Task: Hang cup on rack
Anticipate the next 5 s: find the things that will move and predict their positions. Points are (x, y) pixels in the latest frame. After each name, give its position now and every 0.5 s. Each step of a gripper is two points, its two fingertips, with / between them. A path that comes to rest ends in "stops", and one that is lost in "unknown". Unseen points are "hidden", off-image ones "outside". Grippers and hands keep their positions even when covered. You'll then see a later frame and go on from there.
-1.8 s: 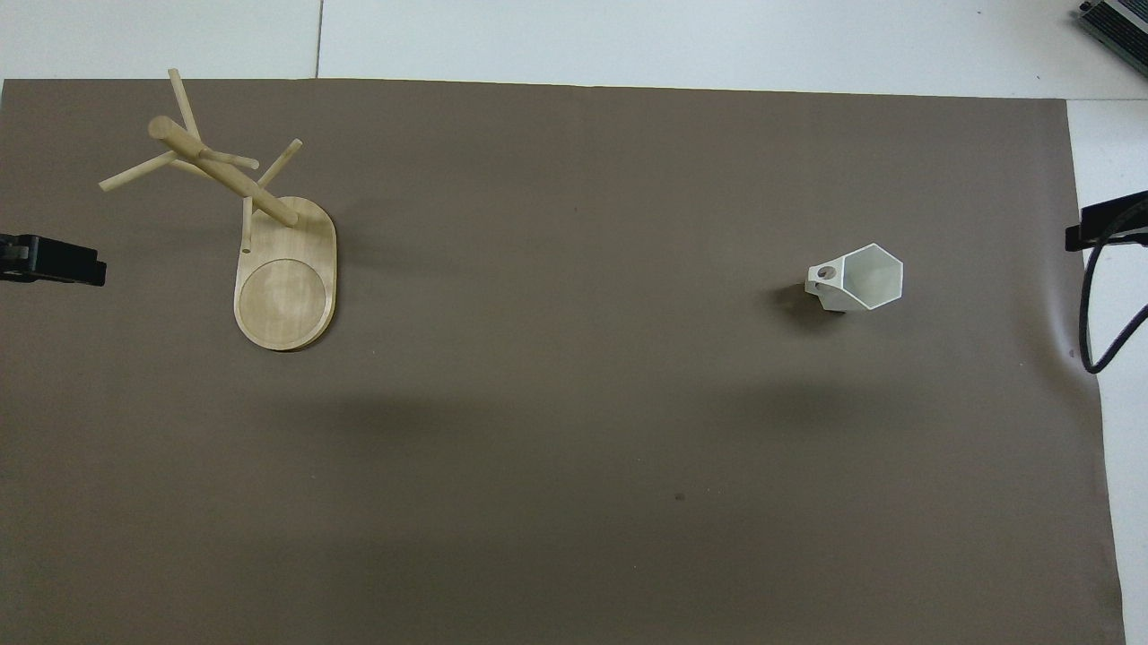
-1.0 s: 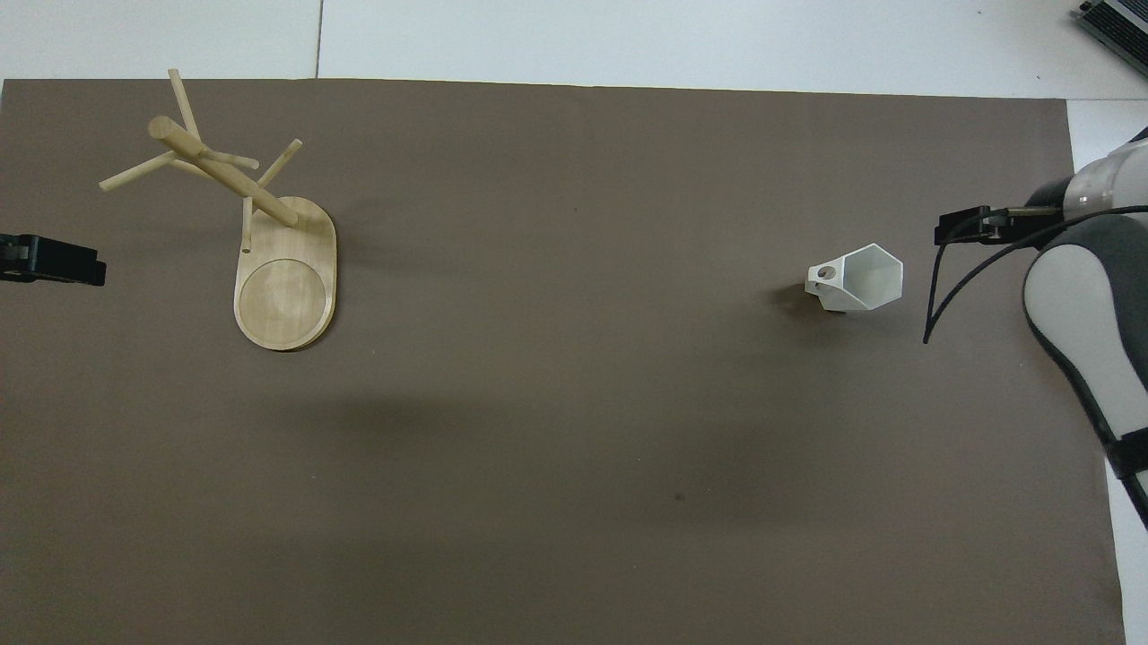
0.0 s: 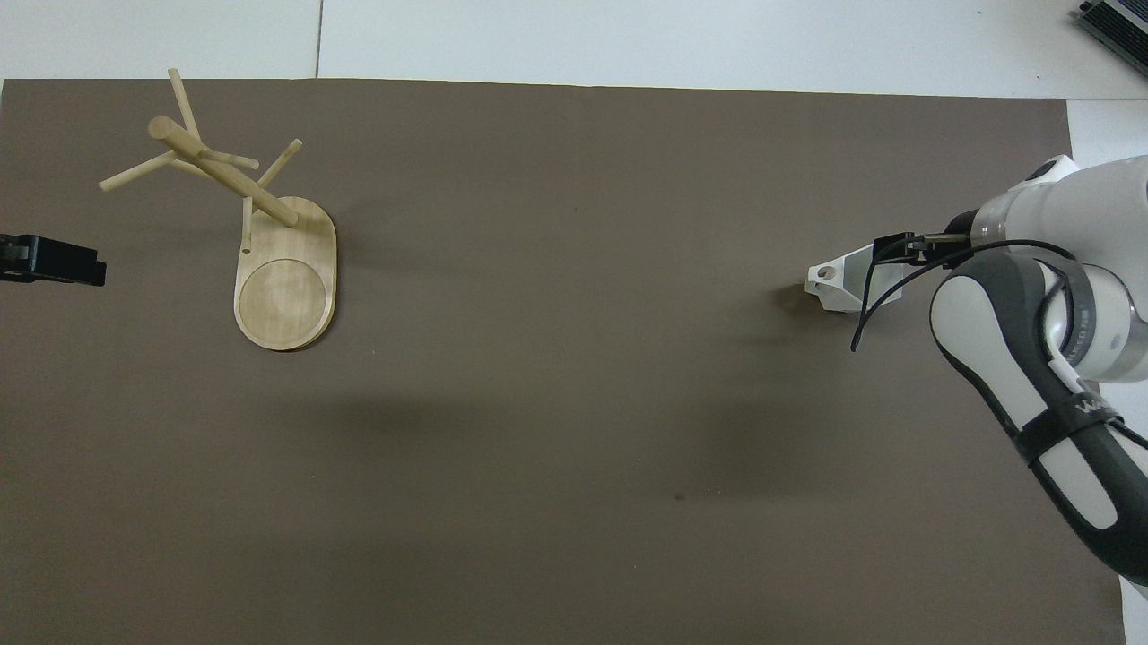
white hexagonal cup: (856, 279) (856, 279) (859, 278) (859, 274) (844, 270) (749, 251) (632, 252) (542, 249) (467, 242) (440, 258) (431, 280)
robot's left gripper: (95, 270)/outside (95, 270)/outside (95, 270)/outside (95, 270)/outside (95, 270)/outside (95, 270)/outside (95, 270)/outside (95, 270)/outside (97, 270)/outside (144, 275)/(47, 258) (216, 298)/(155, 240)
robot's right gripper: (937, 261)/(873, 257) (925, 269)/(867, 266) (898, 269)/(885, 268) (892, 268)/(890, 268) (880, 265)/(878, 264) (794, 241)/(792, 240) (674, 245)/(672, 244) (583, 253)/(581, 252) (506, 242)/(504, 241) (490, 269)/(488, 267) (482, 280)/(480, 279)

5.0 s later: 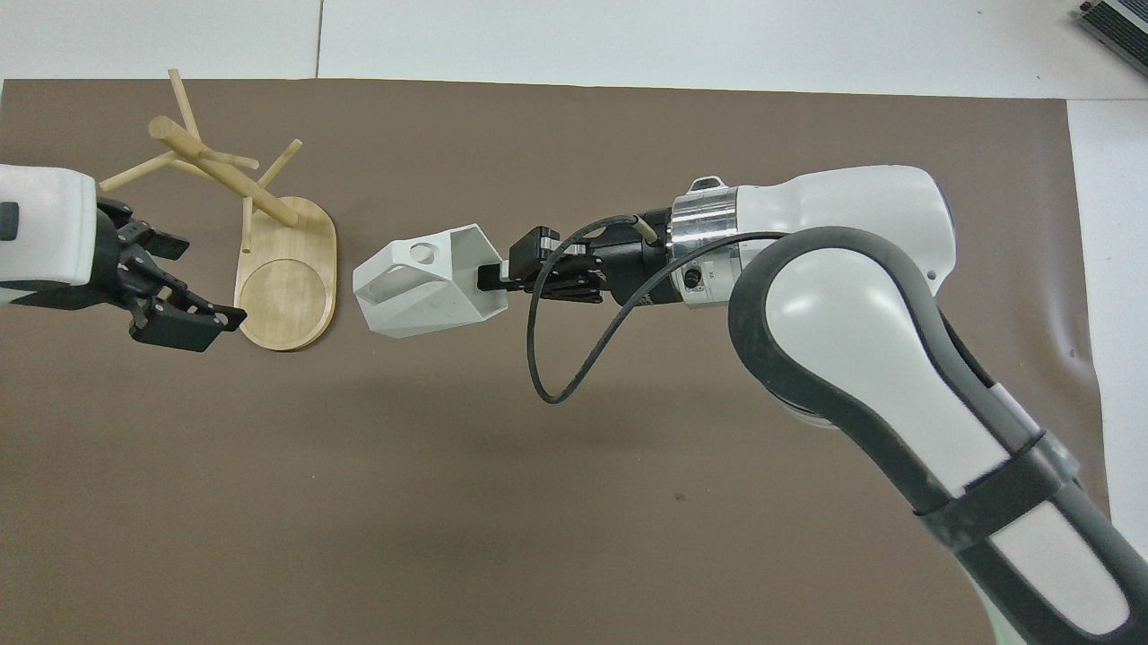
robot's left gripper: (220, 301)/(160, 241) (324, 340)/(279, 266) (368, 372)/(334, 291) (401, 382)/(368, 297) (403, 346)/(365, 262) (421, 340)/(385, 255) (425, 346)/(391, 261) (407, 335)/(385, 269) stops

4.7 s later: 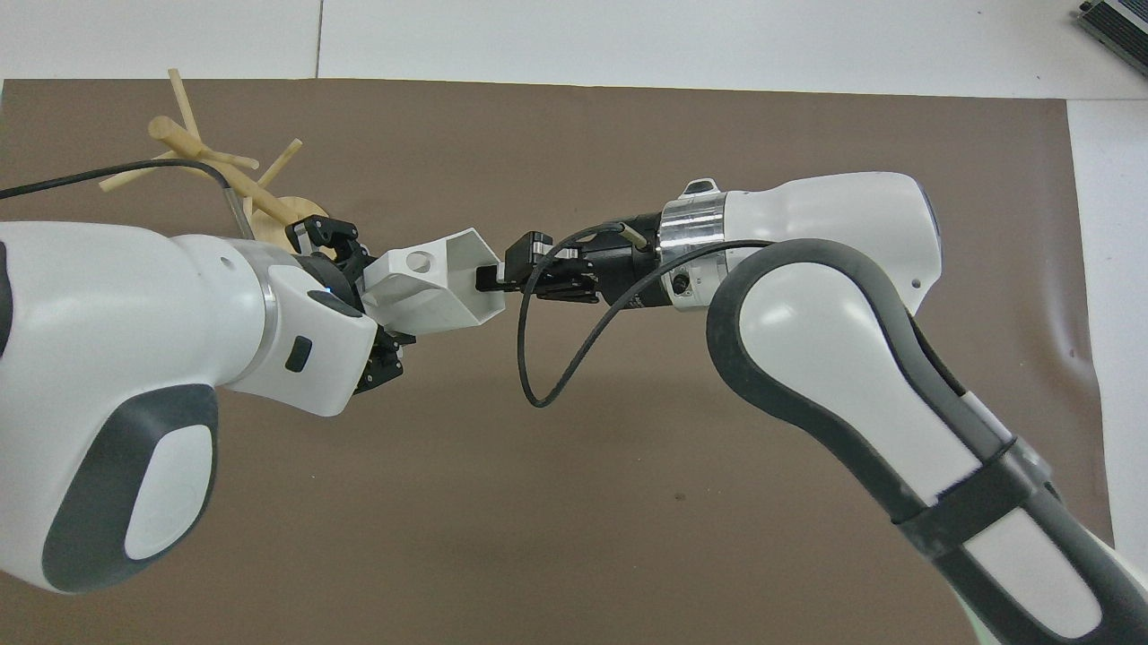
white hexagonal cup: (434, 283) (434, 281) (432, 280) (400, 265) (350, 249) (310, 242) (305, 232) (311, 207) (287, 187) (271, 175) (264, 172)
robot's left gripper: (407, 335)/(385, 269) (407, 334)/(385, 268) (407, 332)/(385, 267) (394, 325)/(361, 265) (354, 317)/(305, 276) (316, 306)/(259, 278) (320, 297)/(263, 277) (333, 265)/(276, 250) (314, 245)/(256, 237) (312, 223)/(257, 223) (310, 213)/(257, 222)
robot's right gripper: (481, 281)/(479, 280) (481, 279)/(476, 276) (501, 287)/(456, 262) (575, 245)/(524, 219) (728, 208)/(664, 208) (886, 246)/(811, 250) (1035, 275)/(948, 267) (1132, 279)/(1039, 262) outside/(1065, 259) outside/(1065, 255) outside/(1056, 254)

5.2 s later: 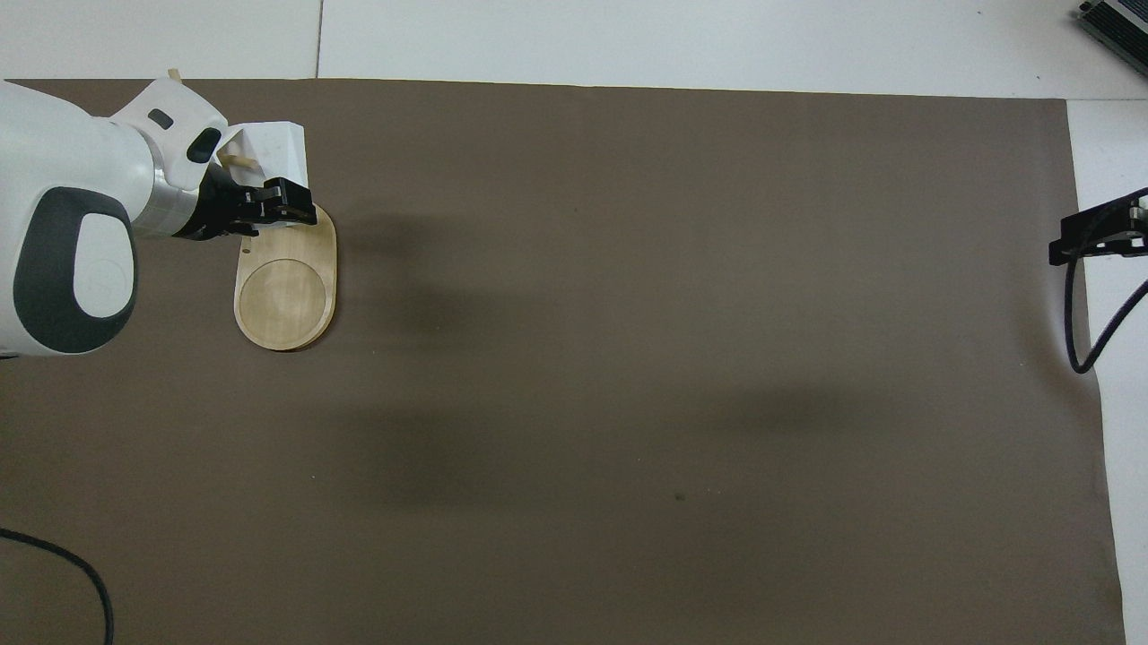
robot's left gripper: (312, 213)/(260, 224) (305, 210)/(255, 225) (305, 210)/(255, 227) (287, 203)/(233, 224) (267, 193)/(199, 219) (211, 197)/(133, 208) (185, 235)/(98, 234) (157, 268)/(65, 262) (108, 274)/(7, 266) (84, 272)/outside (80, 281)/outside

